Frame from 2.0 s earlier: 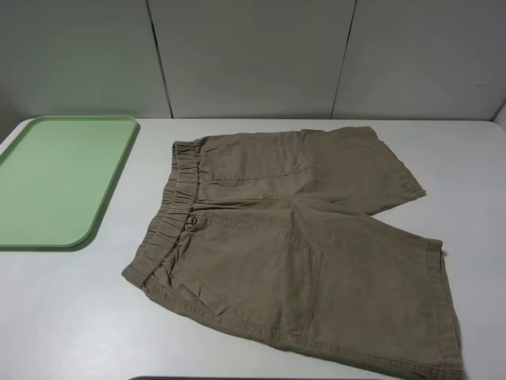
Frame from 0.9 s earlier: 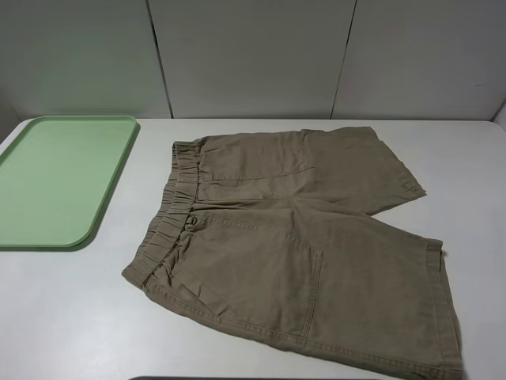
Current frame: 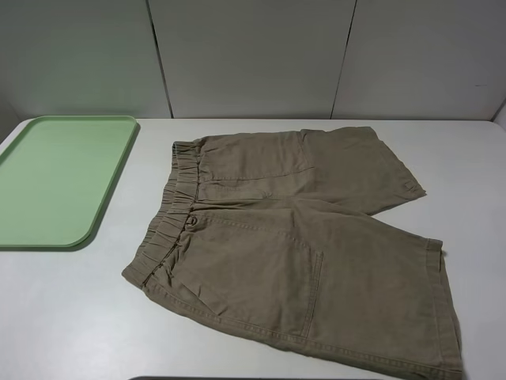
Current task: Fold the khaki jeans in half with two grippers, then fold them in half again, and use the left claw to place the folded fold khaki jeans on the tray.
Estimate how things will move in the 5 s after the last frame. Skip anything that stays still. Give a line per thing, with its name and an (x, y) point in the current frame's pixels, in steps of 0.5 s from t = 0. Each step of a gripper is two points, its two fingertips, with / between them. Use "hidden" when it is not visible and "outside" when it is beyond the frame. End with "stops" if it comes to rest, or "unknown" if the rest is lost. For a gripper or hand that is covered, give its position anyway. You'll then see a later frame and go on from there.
left gripper: outside outside outside outside outside outside (62, 226)/(38, 255) (118, 233)/(97, 261) (144, 248)/(123, 276) (152, 251)/(132, 277) (158, 253)/(139, 278)
right gripper: outside outside outside outside outside outside (436, 305)/(484, 307) (429, 313)/(473, 321) (430, 333)/(470, 343) (423, 346)/(460, 354) (415, 357)/(449, 363)

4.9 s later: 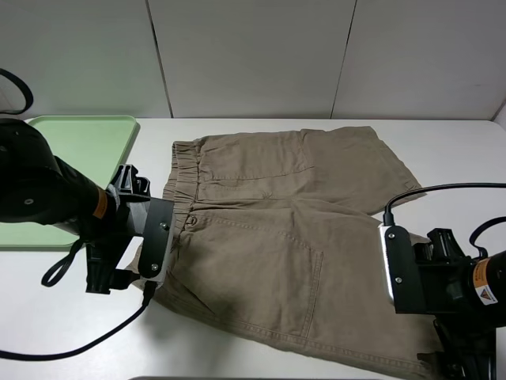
khaki jeans: (304, 245) (304, 245) (304, 245) (304, 245) (304, 245) (304, 245) (304, 245) (303, 243) (302, 241) (297, 237) (290, 229)
left gripper: (158, 252)/(139, 277) (158, 259)/(139, 285) (157, 262)/(137, 288) (155, 274)/(136, 299) (152, 272)/(135, 298) (162, 275)/(144, 299) (172, 274)/(159, 292) (168, 280)/(161, 289) (161, 279)/(158, 283) (157, 268)/(154, 272) (147, 256)/(145, 260)
right gripper: (417, 356)/(451, 363) (409, 359)/(443, 366) (408, 360)/(442, 367) (412, 373)/(445, 375) (410, 377)/(442, 378) (404, 377)/(435, 378) (401, 374)/(426, 376) (397, 365)/(412, 367) (396, 355)/(402, 357) (393, 339)/(398, 342) (392, 315)/(397, 317)

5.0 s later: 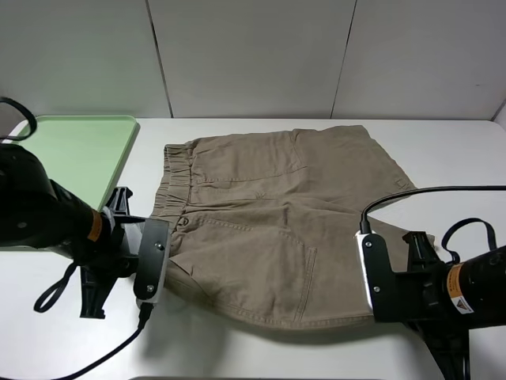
khaki jeans: (290, 229) (287, 212) (285, 196) (275, 183) (262, 168) (264, 161) (266, 175) stops
left gripper: (147, 256)/(145, 260) (140, 220)/(138, 224) (133, 184)/(131, 188) (115, 146)/(114, 150) (115, 128)/(114, 132) (99, 123)/(96, 151) (96, 120)/(93, 145) (92, 98)/(85, 123) outside outside outside
right gripper: (392, 315)/(397, 317) (387, 250)/(391, 253) (382, 184)/(385, 188) (360, 139)/(363, 143) (354, 115)/(356, 119) (373, 103)/(376, 109) (376, 125)/(375, 140) (390, 86)/(390, 103) (413, 28)/(418, 51) outside outside

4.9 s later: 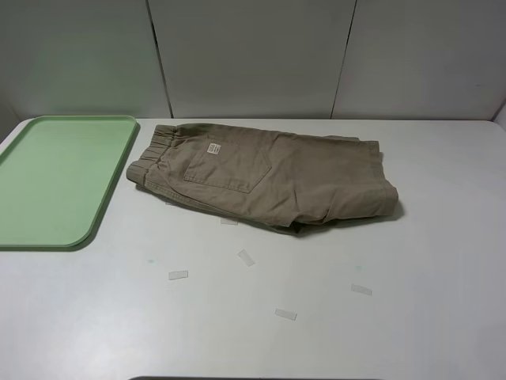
right gripper: outside outside outside outside outside outside outside outside (442, 74)/(482, 83) (397, 86)/(454, 83) (389, 106)/(442, 104)

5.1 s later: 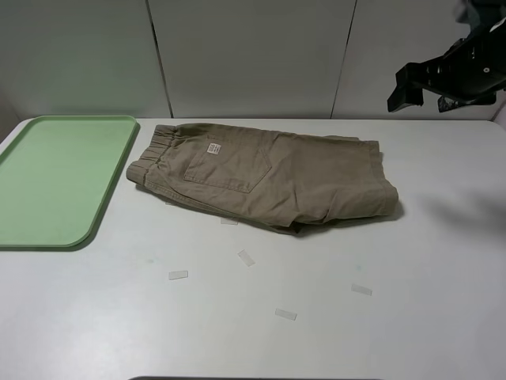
khaki jeans: (266, 175) (266, 175) (266, 175) (266, 175) (263, 175) (258, 175) (255, 175) (254, 176) (279, 183) (347, 192) (368, 190)
right gripper: (389, 111)/(440, 111) (392, 136)/(435, 142) (379, 148)/(420, 156) (367, 160)/(406, 168) (350, 166)/(388, 173) (329, 167)/(368, 171) (324, 171)/(352, 172) (328, 178)/(338, 176) (354, 183)/(362, 180) (414, 183)/(421, 180) (412, 168)/(418, 165)

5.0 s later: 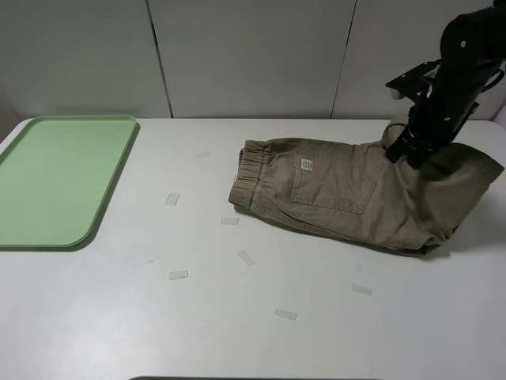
khaki jeans: (370, 190) (328, 177) (319, 179) (303, 180) (290, 180) (288, 178) stops
right gripper: (412, 167)/(417, 164) (352, 146)/(357, 143) (329, 150)/(334, 146) (305, 146)/(311, 143) (291, 140)/(298, 139) (278, 141)/(308, 132) (272, 141)/(317, 126) (348, 129)/(374, 123) (467, 123)/(485, 121) outside outside

